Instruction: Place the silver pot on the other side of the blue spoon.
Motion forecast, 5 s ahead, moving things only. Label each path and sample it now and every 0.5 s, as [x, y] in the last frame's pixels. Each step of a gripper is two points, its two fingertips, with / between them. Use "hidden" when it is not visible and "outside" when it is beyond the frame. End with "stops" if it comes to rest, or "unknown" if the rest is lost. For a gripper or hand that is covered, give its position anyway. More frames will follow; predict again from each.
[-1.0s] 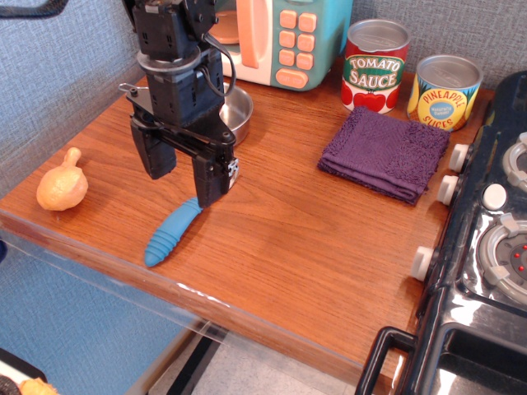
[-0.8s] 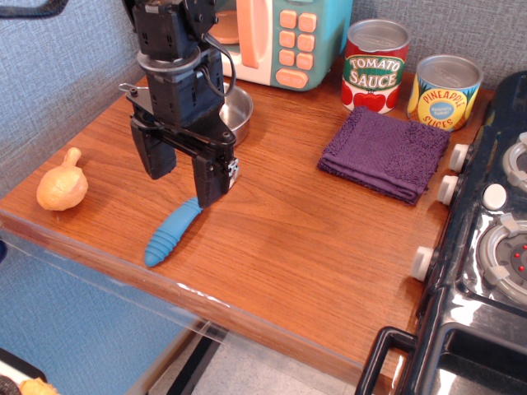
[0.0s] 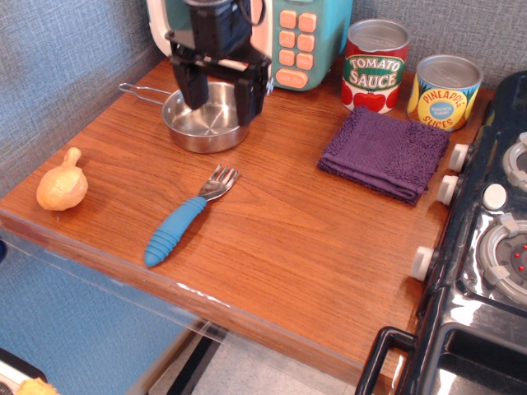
silver pot: [206, 116] [206, 116] [206, 116] [204, 105] [209, 86] [275, 149] [306, 239] [287, 245] stops
black robot gripper: [198, 106]/[247, 123] [212, 114]/[250, 127] [222, 134]/[245, 146] [231, 121]/[243, 129] [236, 99]/[248, 105] [298, 182]/[309, 189] [317, 285]/[328, 299] [293, 285]/[304, 302] [287, 276]/[304, 305] [228, 199]/[274, 234] [198, 179]/[253, 209]

